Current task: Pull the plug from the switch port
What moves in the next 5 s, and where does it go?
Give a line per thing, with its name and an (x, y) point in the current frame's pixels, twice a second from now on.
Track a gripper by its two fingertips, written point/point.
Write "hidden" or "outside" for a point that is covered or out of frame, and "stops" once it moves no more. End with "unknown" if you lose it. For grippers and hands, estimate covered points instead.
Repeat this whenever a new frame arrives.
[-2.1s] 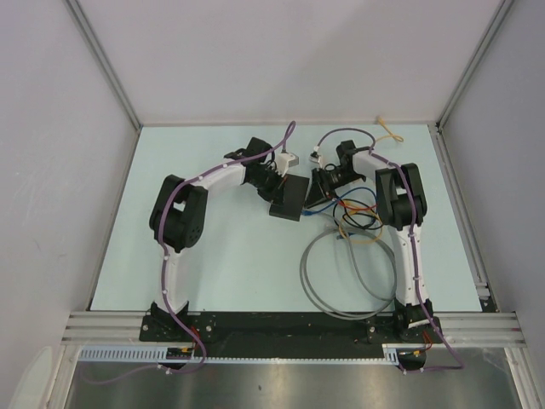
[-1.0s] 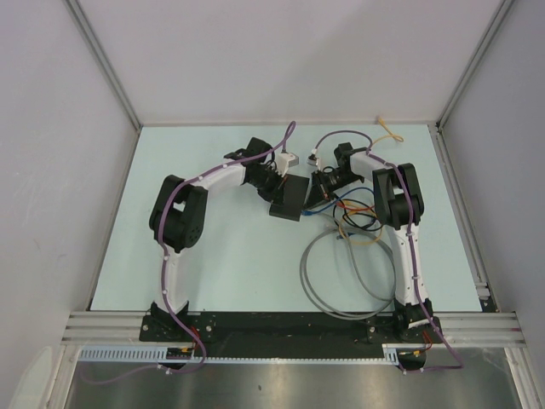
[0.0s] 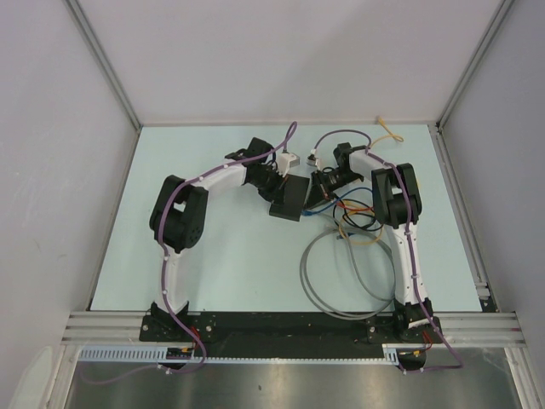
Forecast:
red cable: (358, 204) (358, 204) (360, 203) (362, 203) (362, 203) (364, 201) (371, 197) stops
robot's right gripper: (306, 210)/(306, 210) (307, 209)/(307, 209) (312, 207)/(312, 207) (312, 207)/(314, 207) (313, 207)/(313, 207) (316, 210)/(316, 210) (335, 211)/(335, 211) (329, 192)/(333, 190) (316, 206)/(319, 205) (311, 211)/(313, 211) (312, 212)/(313, 212)

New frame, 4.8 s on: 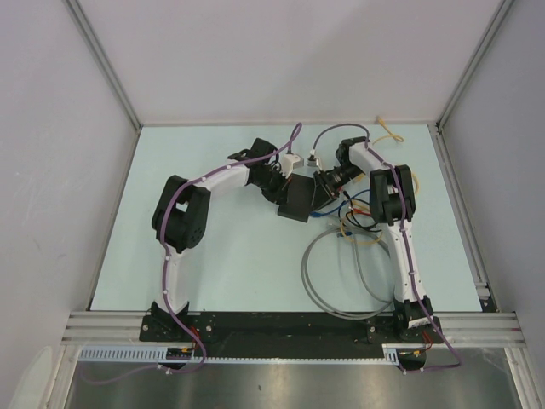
coiled grey cable: (351, 271) (351, 271) (351, 271) (351, 271) (352, 271) (352, 271) (350, 272) (349, 272) (350, 270) (356, 253) (360, 244)
blue cable: (355, 210) (355, 210) (355, 210) (357, 210) (359, 210) (359, 208) (359, 207) (359, 207) (361, 204) (371, 188) (376, 179)
red cable: (372, 195) (372, 195) (372, 195) (372, 195) (372, 195) (374, 191) (375, 190) (375, 190) (372, 187) (362, 168) (357, 156)
black cable: (362, 214) (362, 214) (362, 214) (363, 214) (364, 214) (363, 213) (363, 213) (364, 213) (369, 209) (375, 190) (377, 177)
yellow cable: (372, 211) (372, 211) (372, 211) (373, 211) (373, 210) (374, 210) (374, 210) (374, 210) (379, 205) (388, 186) (392, 175)
robot's left gripper: (287, 205)/(287, 205) (287, 205)/(287, 205) (287, 206)/(287, 206) (287, 205)/(287, 205) (287, 206)/(287, 206) (288, 206)/(288, 206) (286, 206)/(286, 206) (276, 202)/(276, 202) (268, 202)/(268, 203) (266, 204)/(267, 204) (269, 198)/(269, 198)
robot's right gripper: (311, 212)/(313, 212) (312, 213)/(313, 213) (314, 214)/(314, 214) (320, 216)/(320, 216) (327, 208)/(327, 208) (335, 193)/(338, 192) (341, 186)/(350, 178) (335, 231)/(342, 211) (354, 229)/(355, 228) (373, 191)/(373, 191) (353, 229)/(364, 211)

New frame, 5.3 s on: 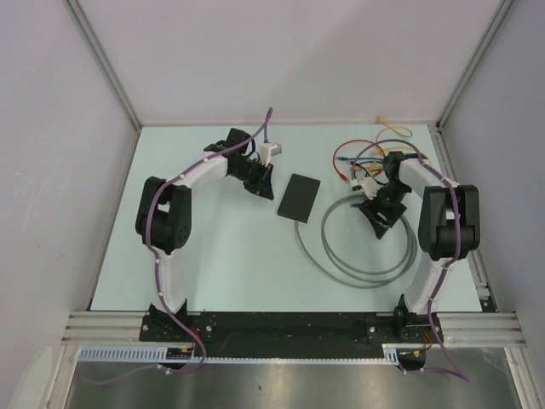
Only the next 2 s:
coiled grey cable: (360, 244) (377, 240) (386, 231) stops
robot's left gripper: (272, 197)/(273, 197) (272, 201)/(273, 201) (251, 168)/(268, 177) (218, 146)/(240, 153) (209, 165)/(231, 170)
robot's right gripper: (378, 238)/(388, 227) (407, 223)/(421, 211) (376, 165)/(399, 156) (354, 135)/(379, 132) (349, 149)/(374, 146)

